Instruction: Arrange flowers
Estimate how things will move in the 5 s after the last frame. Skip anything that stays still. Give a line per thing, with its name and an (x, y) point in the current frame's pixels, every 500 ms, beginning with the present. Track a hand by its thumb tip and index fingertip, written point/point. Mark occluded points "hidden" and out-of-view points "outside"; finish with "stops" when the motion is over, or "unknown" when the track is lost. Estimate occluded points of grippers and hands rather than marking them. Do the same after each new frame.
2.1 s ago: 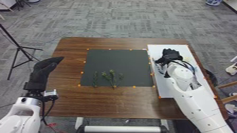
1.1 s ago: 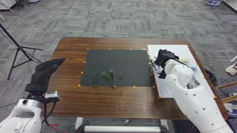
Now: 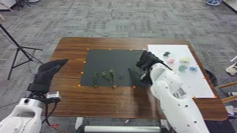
dark green forked stem: (136, 74) (136, 75) (134, 76) (132, 76) stops
right hand: (137, 65)/(140, 62) (139, 71)/(141, 68) (135, 73)/(137, 69) (133, 72)/(135, 69) (132, 72)/(134, 68) (132, 67)/(139, 63) (124, 66)/(130, 62) (122, 68)/(126, 65) (124, 69)/(129, 66) (126, 68)/(131, 65) (127, 64)/(130, 61)

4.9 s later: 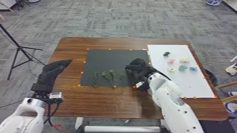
white flower: (172, 69) hidden (172, 69) (172, 69) (172, 69) (172, 69) hidden (159, 52) (136, 50) (92, 55) (87, 71)
left hand: (64, 66)/(72, 60) (65, 67)/(73, 61) (65, 67)/(73, 61) (64, 67)/(70, 61) (56, 67)/(59, 62) (57, 67)/(61, 62) (59, 67)/(63, 62) (46, 68)/(50, 63) (37, 69)/(41, 65) (43, 72)/(47, 67) (44, 70)/(48, 65)
right hand: (126, 67)/(130, 64) (131, 52)/(129, 48) (166, 57)/(167, 50) (168, 68)/(170, 61) (167, 72)/(170, 65) (168, 74)/(171, 67) (173, 72)/(173, 68) (162, 58)/(163, 55) (135, 52)/(136, 48) (92, 57)/(92, 52) (87, 72)/(86, 69)

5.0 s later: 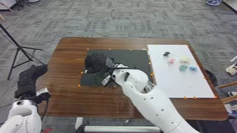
white flower: (87, 71) (82, 78) (83, 77) (84, 77) (84, 78) (84, 77) (86, 79) stops
left hand: (44, 70)/(48, 65) (47, 67)/(51, 62) (48, 65)/(51, 60) (48, 64)/(52, 59) (49, 63)/(52, 58) (49, 63)/(53, 58) (49, 64)/(53, 58) (49, 64)/(53, 58) (44, 65)/(47, 59) stops
right hand: (87, 72)/(86, 69) (82, 79)/(80, 75) (83, 78)/(81, 74) (84, 78)/(81, 74) (85, 79)/(82, 75) (84, 79)/(82, 74) (85, 81)/(83, 75) (79, 77)/(81, 66) (89, 57)/(89, 44) (137, 57)/(139, 47) (175, 58)/(179, 52)

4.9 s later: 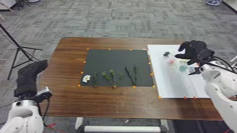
left hand: (44, 66)/(47, 61) (45, 66)/(49, 61) (46, 66)/(51, 62) (45, 67)/(51, 63) (43, 69)/(48, 65) (41, 71)/(46, 67) (43, 69)/(48, 65) (46, 65)/(51, 61) (49, 64)/(54, 59) (51, 64)/(55, 59) (52, 64)/(57, 59)
right hand: (175, 56)/(179, 50) (174, 64)/(178, 59) (176, 69)/(180, 63) (175, 65)/(179, 59) (167, 58)/(170, 54) (158, 51)/(161, 48) (119, 59)/(120, 55) (94, 65)/(93, 61) (95, 67)/(93, 63) (96, 69)/(94, 65) (95, 71)/(93, 67)

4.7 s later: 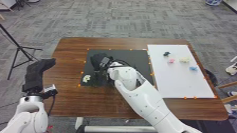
right hand: (96, 71)/(93, 66) (95, 71)/(92, 67) (94, 72)/(92, 67) (92, 72)/(93, 66) (89, 70)/(93, 64) (86, 67)/(92, 61) (83, 64)/(91, 58) (85, 69)/(95, 63) (85, 71)/(95, 66) (84, 71)/(93, 66) (84, 71)/(93, 66)

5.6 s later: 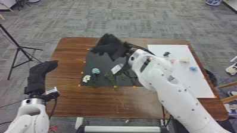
small blue flower: (193, 69) hidden (193, 69) (193, 69) (193, 69) (194, 69) hidden hidden hidden (99, 67) (108, 68)
left hand: (53, 65)/(58, 61) (50, 66)/(55, 62) (50, 69)/(55, 64) (51, 70)/(56, 65) (52, 71)/(57, 67) (52, 72)/(57, 67) (51, 70)/(56, 66) (49, 68)/(54, 63) (51, 65)/(55, 61) (52, 63)/(57, 58) (53, 64)/(58, 59)
right hand: (90, 50)/(97, 45) (159, 37)/(163, 26) (193, 56)/(199, 47) (191, 65)/(196, 58) (191, 70)/(194, 64) (192, 72)/(194, 67) (170, 60)/(171, 56) (133, 40)/(133, 37) (116, 54)/(115, 50) (100, 67)/(98, 63) (109, 69)/(106, 65)

